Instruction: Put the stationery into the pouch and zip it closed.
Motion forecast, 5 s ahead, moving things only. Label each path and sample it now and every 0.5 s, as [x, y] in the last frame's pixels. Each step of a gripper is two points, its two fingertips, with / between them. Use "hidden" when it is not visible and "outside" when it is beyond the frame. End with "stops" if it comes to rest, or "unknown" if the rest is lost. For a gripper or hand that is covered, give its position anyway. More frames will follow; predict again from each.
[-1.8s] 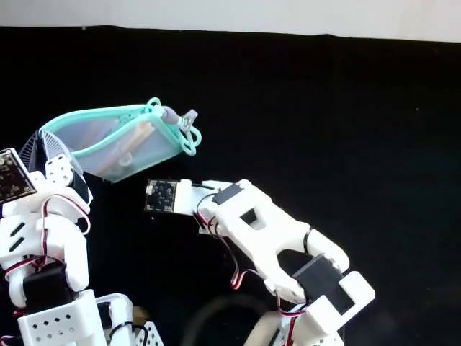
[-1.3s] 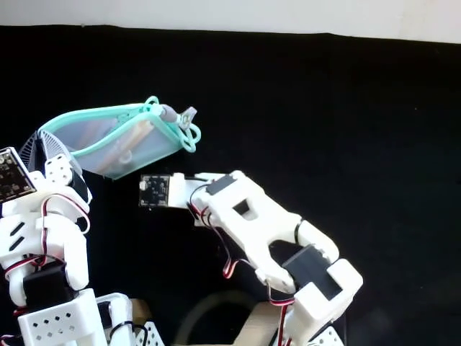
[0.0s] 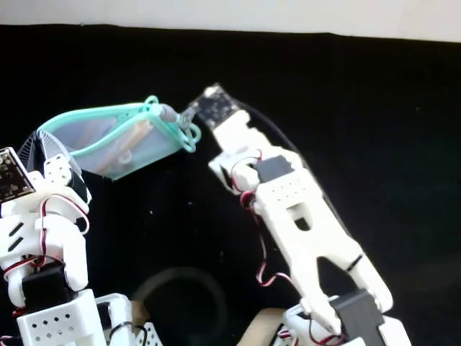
translucent pouch with teal zipper: [116, 140] [116, 140] [116, 140] [116, 140] [116, 140] [118, 140] [120, 141] [122, 141] [126, 142] [130, 142] [135, 142]
black marker with brown caps: hidden hidden [239, 189] hidden [231, 191] [223, 160] [213, 120] [202, 81] [156, 70] [118, 63] [106, 66]
left gripper: [35, 131]/[41, 130] [36, 131]/[41, 130] [36, 131]/[42, 130] [35, 133]/[41, 132] [35, 133]/[40, 133] [38, 132]/[43, 132] [42, 131]/[47, 130] [45, 129]/[51, 129] [52, 128]/[57, 128] [61, 126]/[67, 126] [69, 124]/[75, 124]
right gripper: [239, 182]/[246, 174] [238, 184]/[244, 177] [234, 191]/[240, 183] [235, 202]/[241, 195] [231, 197]/[236, 189] [219, 160]/[227, 154] [206, 116]/[217, 113] [193, 73]/[207, 71] [140, 61]/[157, 57] [100, 56]/[118, 51] [90, 63]/[107, 58]

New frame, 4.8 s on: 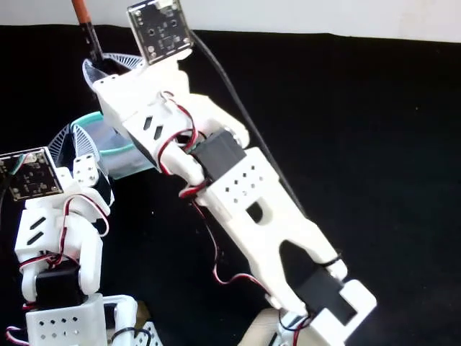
translucent pouch with teal zipper: [135, 142] [135, 142] [135, 142] [135, 142] [136, 143] [142, 143] [159, 147] [177, 152] [184, 155] stops
black marker with brown caps: [103, 62] [110, 72] [115, 81] [124, 92] [145, 125] [169, 159] [193, 166] [205, 167] [213, 174] [212, 169] [211, 149]
left gripper: [69, 124]/[75, 124] [69, 124]/[75, 124] [69, 124]/[75, 124] [69, 124]/[75, 124] [71, 123]/[77, 123] [79, 122]/[85, 122] [98, 124]/[104, 125] [122, 127]/[129, 129] [134, 128]/[140, 130] [134, 129]/[141, 132] [137, 132]/[143, 135]
right gripper: [88, 60]/[105, 54] [94, 68]/[111, 63] [99, 75]/[116, 70] [109, 87]/[125, 80] [130, 122]/[143, 112] [153, 158]/[164, 147] [180, 167]/[189, 156] [195, 168]/[203, 157] [202, 173]/[210, 163] [204, 171]/[210, 160] [194, 161]/[203, 144]

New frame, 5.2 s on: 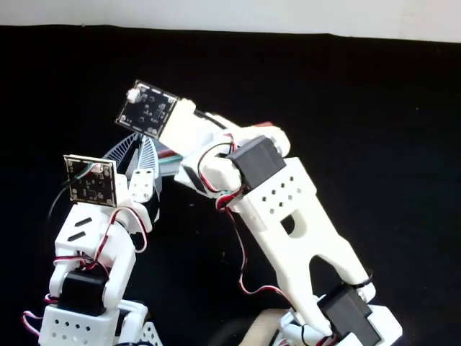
translucent pouch with teal zipper: [188, 156] [189, 154] [189, 153] [189, 153] [189, 153] [170, 144] [161, 140] [161, 140] [155, 139] [152, 139] [151, 139]
black marker with brown caps: [212, 140] [243, 215] [232, 279] [232, 279] [232, 279] [232, 279] [232, 279] [232, 279] [232, 280] [231, 280] [241, 246]
left gripper: [138, 133]/[145, 136] [144, 133]/[151, 136] [144, 133]/[151, 136] [144, 133]/[151, 136] [144, 133]/[151, 136] [116, 123]/[123, 124] [105, 119]/[111, 120] [104, 119]/[110, 120] [99, 119]/[105, 120] [94, 119]/[100, 120] [94, 119]/[99, 120]
right gripper: [187, 158]/[199, 136] [192, 159]/[210, 133] [274, 150]/[295, 138] [274, 186]/[299, 177] [275, 202]/[300, 189] [268, 219]/[295, 213] [249, 226]/[275, 231] [239, 238]/[262, 252] [243, 252]/[263, 268] [252, 261]/[262, 274] [264, 228]/[272, 239]

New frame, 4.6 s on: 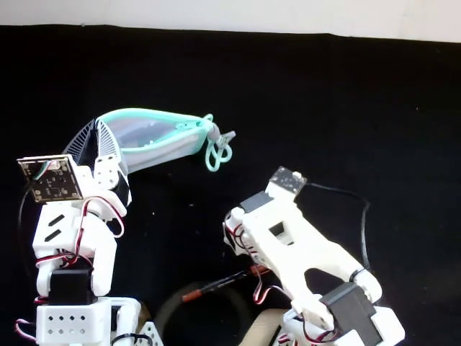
black marker with brown caps: [231, 280] [244, 238] [256, 196] [269, 154] [255, 112] [241, 70] [213, 68] [194, 84] [176, 103] [165, 108] [164, 102]
right gripper: [254, 263]/[262, 275] [267, 219]/[274, 230] [279, 174]/[287, 185] [291, 130]/[299, 139] [282, 81]/[291, 91] [273, 33]/[284, 43] [243, 29]/[255, 40] [221, 44]/[232, 53] [203, 63]/[213, 73] [191, 68]/[201, 79] [187, 62]/[199, 72]

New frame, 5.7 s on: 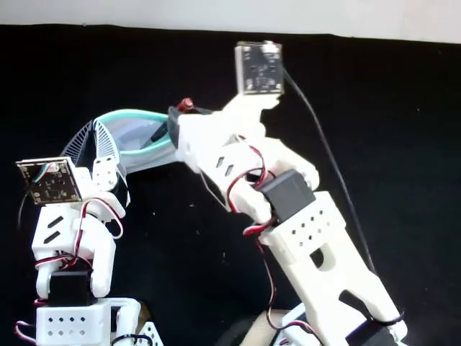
black marker with brown caps: [157, 135] [149, 139] [137, 149] [136, 149] [133, 148] [133, 153] [134, 152] [136, 150] stops
right gripper: [171, 109]/[194, 110] [172, 122]/[200, 116] [174, 126]/[189, 124] [168, 123]/[178, 120] [161, 119]/[169, 117] [152, 141]/[160, 137] [165, 114]/[173, 110] [201, 133]/[209, 129] [243, 165]/[251, 162] [240, 186]/[258, 178] [218, 176]/[252, 160]

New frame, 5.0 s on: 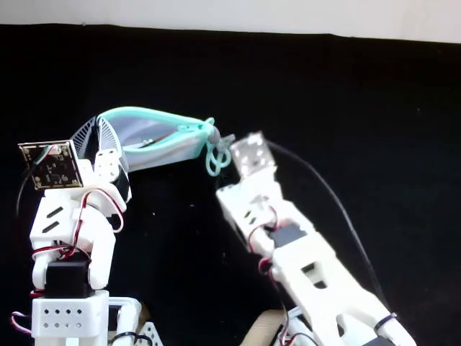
left gripper: [95, 117]/[101, 118] [95, 117]/[101, 118] [95, 117]/[101, 118] [95, 117]/[101, 118] [95, 117]/[101, 118] [95, 116]/[101, 117] [95, 117]/[101, 117] [95, 117]/[101, 118] [95, 117]/[101, 118] [99, 116]/[105, 118] [105, 116]/[111, 118]
right gripper: [218, 176]/[252, 160] [212, 163]/[253, 145] [215, 149]/[251, 139] [214, 142]/[242, 131] [226, 132]/[245, 126] [245, 133]/[258, 128] [273, 126]/[280, 121] [287, 118]/[297, 112] [296, 109]/[308, 101] [284, 123]/[297, 116] [268, 143]/[281, 137]

